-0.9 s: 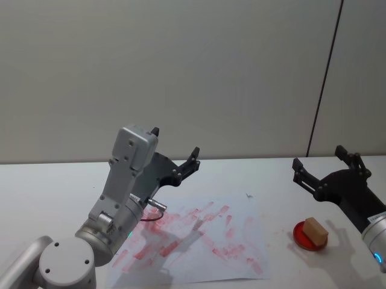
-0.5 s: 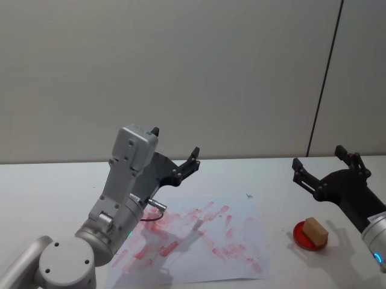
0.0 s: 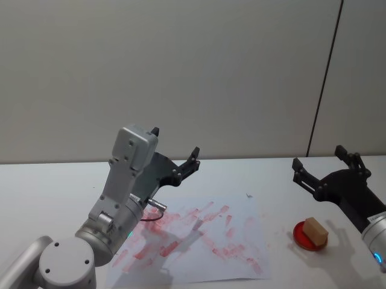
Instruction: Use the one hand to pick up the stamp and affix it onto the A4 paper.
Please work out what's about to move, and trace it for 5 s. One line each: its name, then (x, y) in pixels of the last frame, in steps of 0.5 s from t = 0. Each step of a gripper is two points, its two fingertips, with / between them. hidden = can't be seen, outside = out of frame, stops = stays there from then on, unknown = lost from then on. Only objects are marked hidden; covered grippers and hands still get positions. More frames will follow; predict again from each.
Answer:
wooden block stamp: (315, 232) (315, 232) (315, 232) (315, 232) (315, 232) (315, 232) (315, 232) (314, 229) (298, 214) (261, 207) (235, 220)
robot's right gripper: (297, 164)/(337, 152) (315, 169)/(355, 158) (337, 199)/(376, 189) (329, 218)/(365, 208) (316, 229)/(351, 218) (302, 233)/(336, 221) (302, 230)/(323, 223) (308, 228)/(316, 226) (296, 207)/(303, 204) (259, 195)/(266, 191) (226, 219)/(232, 215)

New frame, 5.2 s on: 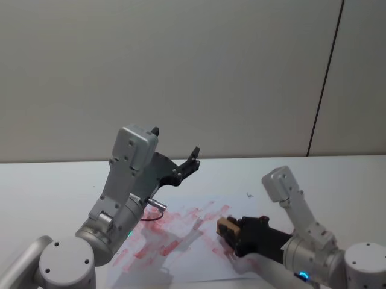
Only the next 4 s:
wooden block stamp: (228, 229) (228, 238) (226, 226) (252, 199) (295, 198) (314, 213) (310, 221) (306, 226) (306, 227)
robot's right gripper: (223, 228)/(229, 223) (223, 241)/(229, 236) (221, 234)/(227, 229) (242, 190)/(248, 185) (294, 199)/(301, 195) (313, 212)/(320, 208) (304, 221)/(311, 217) (297, 227)/(309, 219) (290, 232)/(314, 215)

